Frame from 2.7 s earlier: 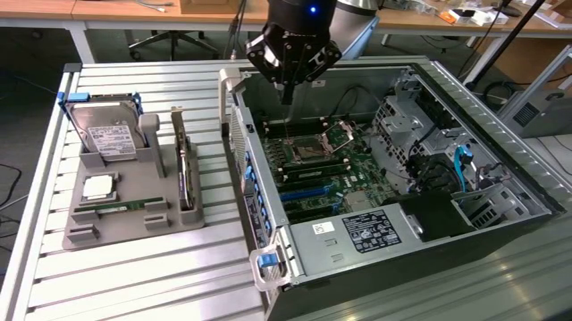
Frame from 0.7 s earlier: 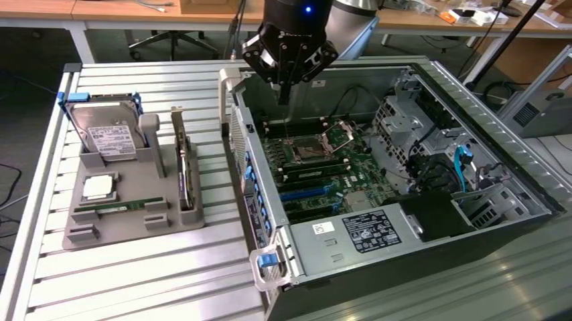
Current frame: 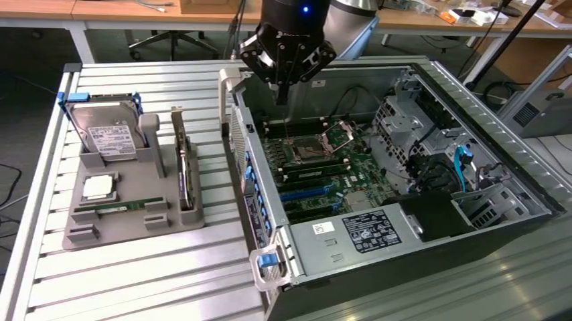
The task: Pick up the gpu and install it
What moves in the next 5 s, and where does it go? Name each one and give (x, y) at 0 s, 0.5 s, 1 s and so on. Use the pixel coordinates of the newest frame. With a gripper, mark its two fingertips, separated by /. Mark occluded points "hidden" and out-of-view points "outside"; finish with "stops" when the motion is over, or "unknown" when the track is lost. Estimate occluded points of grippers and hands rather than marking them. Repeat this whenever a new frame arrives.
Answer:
gripper: (280, 100)/(280, 100) (279, 100)/(279, 100) (276, 100)/(276, 100) (274, 100)/(274, 100) (272, 100)/(272, 100) (270, 100)/(270, 100) (268, 100)/(268, 100) (267, 101)/(266, 101) stops

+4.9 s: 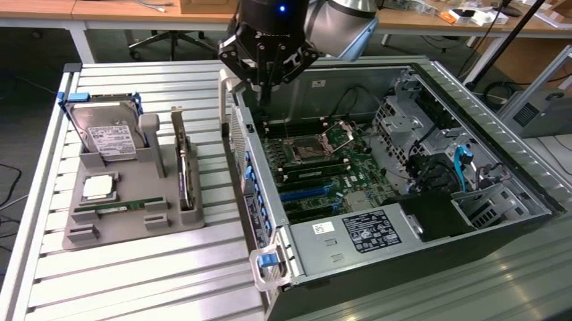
gripper: (264, 101)/(263, 101) (262, 101)/(262, 101) (261, 101)/(261, 101) (260, 101)/(260, 101) (259, 101)/(259, 101) (258, 101)/(258, 101) (257, 101)/(256, 101) (254, 102)/(254, 102) (252, 102)/(252, 102) stops

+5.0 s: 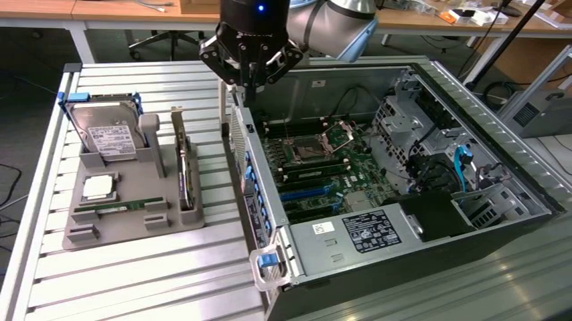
gripper: (249, 102)/(248, 102) (248, 102)/(247, 102) (246, 102)/(245, 102) (244, 102)/(243, 102) (242, 102)/(242, 102) (240, 103)/(240, 103) (238, 103)/(237, 103) (235, 103)/(235, 103) (232, 103)/(232, 103) stops

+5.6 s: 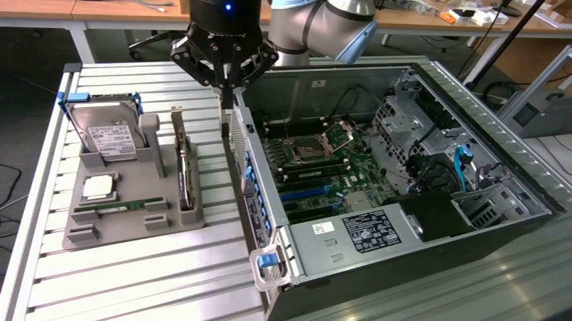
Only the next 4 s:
gripper: (227, 104)/(227, 104) (226, 104)/(225, 104) (224, 104)/(223, 104) (222, 104)/(221, 104) (219, 104)/(218, 104) (216, 104)/(216, 104) (214, 105)/(213, 105) (210, 105)/(209, 105) (207, 105)/(206, 105)

